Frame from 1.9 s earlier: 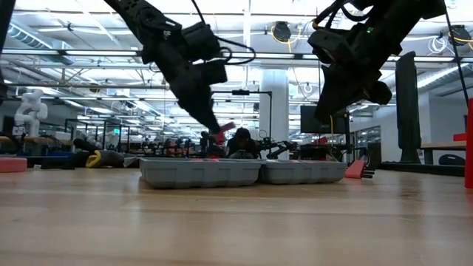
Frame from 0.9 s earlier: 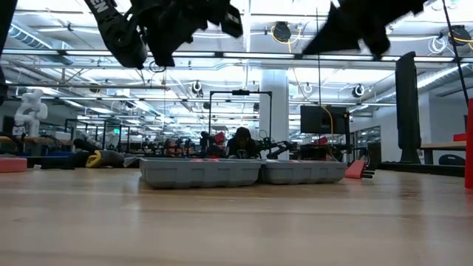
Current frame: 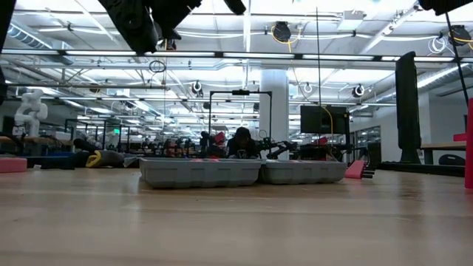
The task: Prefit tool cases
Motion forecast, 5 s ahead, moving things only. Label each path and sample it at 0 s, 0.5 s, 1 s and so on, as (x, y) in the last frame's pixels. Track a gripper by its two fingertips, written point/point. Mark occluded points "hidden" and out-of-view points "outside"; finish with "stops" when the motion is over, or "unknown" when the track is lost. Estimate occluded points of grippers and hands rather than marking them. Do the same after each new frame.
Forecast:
pink utility knife: hidden hidden hidden hidden hidden hidden hidden hidden hidden (261, 54) (290, 114)
robot's right gripper: outside outside outside outside outside outside outside outside (265, 19)/(266, 17) (267, 54)/(267, 52) (297, 110)/(297, 107)

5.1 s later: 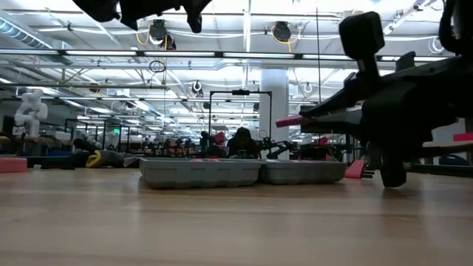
pink utility knife: (296, 120) (289, 112) (279, 80) (267, 59) (260, 53) (257, 57) (265, 97) (273, 136) (278, 160) stops
robot's left gripper: outside (244, 52)/(242, 40) (243, 77)/(238, 93) (250, 55)/(247, 73) (253, 43)/(251, 60) (253, 42)/(252, 51) (255, 43)/(255, 45) (256, 59)/(256, 59) (238, 93)/(238, 93) (226, 110)/(226, 110) (215, 115)/(215, 115)
robot's right gripper: (304, 121)/(303, 118) (296, 112)/(295, 110) (287, 81)/(287, 79) (275, 59)/(275, 57) (262, 53)/(262, 51) (260, 49)/(260, 47) (261, 47)/(262, 44) (264, 37)/(266, 26) (280, 14)/(280, 13) (293, 51)/(293, 51) (285, 98)/(285, 98)

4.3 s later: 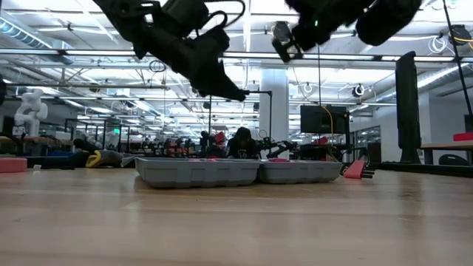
robot's left gripper: (242, 99)/(242, 99) (228, 101)/(228, 101) (210, 143)/(210, 143) (230, 138)/(230, 138) (240, 164)/(240, 164) (255, 149)/(255, 149) (253, 156)/(253, 156) (258, 159)/(258, 159) (272, 142)/(272, 142) (278, 130)/(278, 130) (276, 128)/(276, 128)
robot's right gripper: (295, 42)/(295, 42) (250, 80)/(250, 80) (282, 100)/(282, 100) (282, 160)/(282, 160) (276, 159)/(276, 159) (288, 135)/(288, 135) (294, 159)/(294, 159) (289, 166)/(289, 166) (284, 166)/(284, 166) (265, 141)/(265, 141) (282, 101)/(282, 101)

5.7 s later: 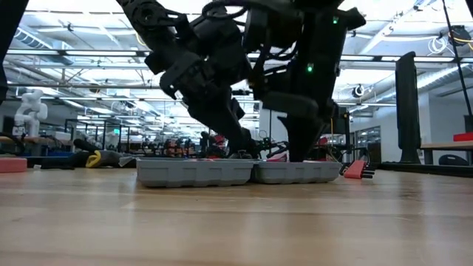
gray plastic tool case: (239, 172) (230, 172) (219, 172) (214, 172) (203, 172) (201, 172) (201, 172) (203, 173) (202, 173) (196, 172) (195, 172)
pink utility knife: (278, 157) (271, 158) (263, 158) (254, 158) (246, 158) (245, 158) (245, 158) (246, 160) (238, 158) (228, 156) (227, 155)
robot's left gripper: (244, 141)/(244, 141) (254, 150)/(254, 150) (247, 162)/(247, 162) (222, 161)/(222, 161) (191, 166)/(191, 166) (140, 124)/(140, 124) (179, 141)/(179, 141) (189, 161)/(189, 161) (192, 160)/(192, 160) (199, 146)/(199, 146) (198, 158)/(198, 158)
robot's right gripper: (295, 165)/(295, 165) (281, 168)/(281, 168) (271, 166)/(271, 166) (266, 162)/(266, 162) (283, 148)/(283, 148) (329, 156)/(329, 156) (265, 151)/(265, 151) (250, 161)/(250, 161) (231, 145)/(231, 145) (240, 166)/(240, 166) (235, 169)/(235, 169)

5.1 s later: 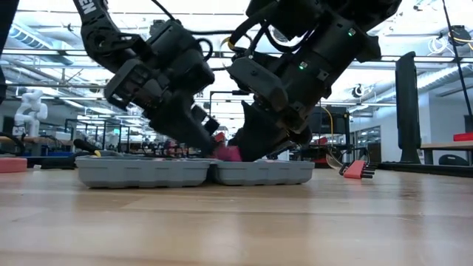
gray plastic tool case: (195, 172) (195, 172) (194, 172) (186, 171) (180, 171) (182, 172) (191, 172) (190, 172) (178, 172) (170, 172) (167, 171)
robot's left gripper: (205, 151)/(205, 151) (233, 131)/(233, 131) (203, 159)/(203, 159) (210, 160)/(210, 160) (241, 133)/(241, 133) (235, 131)/(235, 131) (195, 154)/(195, 154) (199, 152)/(199, 152) (209, 150)/(209, 150) (210, 155)/(210, 155) (217, 156)/(217, 156)
robot's right gripper: (233, 168)/(233, 168) (239, 142)/(239, 142) (250, 151)/(250, 151) (225, 161)/(225, 161) (224, 153)/(224, 153) (271, 142)/(271, 142) (273, 143)/(273, 143) (308, 180)/(308, 180) (294, 180)/(294, 180) (289, 179)/(289, 179) (287, 178)/(287, 178)

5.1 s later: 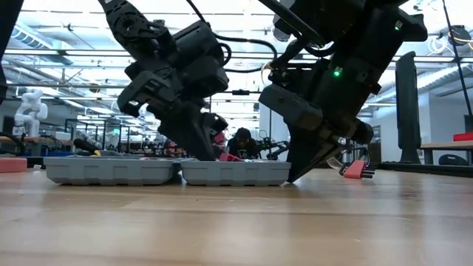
pink utility knife: (231, 158) (232, 158) (233, 158) (230, 158) (233, 157) (240, 157) (248, 160) (250, 161) hidden hidden hidden
robot's left gripper: (209, 161)/(209, 161) (216, 152)/(216, 152) (215, 152)/(215, 152) (214, 151)/(214, 151) (213, 162)/(213, 162) (215, 161)/(215, 161) (211, 164)/(211, 164) (211, 165)/(211, 165) (211, 165)/(211, 165) (210, 166)/(210, 166) (222, 121)/(222, 121)
robot's right gripper: (287, 178)/(287, 178) (287, 178)/(287, 178) (287, 178)/(287, 178) (285, 167)/(285, 167) (252, 154)/(252, 154) (249, 167)/(249, 167) (232, 125)/(232, 125) (247, 157)/(247, 157) (249, 154)/(249, 154) (245, 175)/(245, 175) (249, 131)/(249, 131)

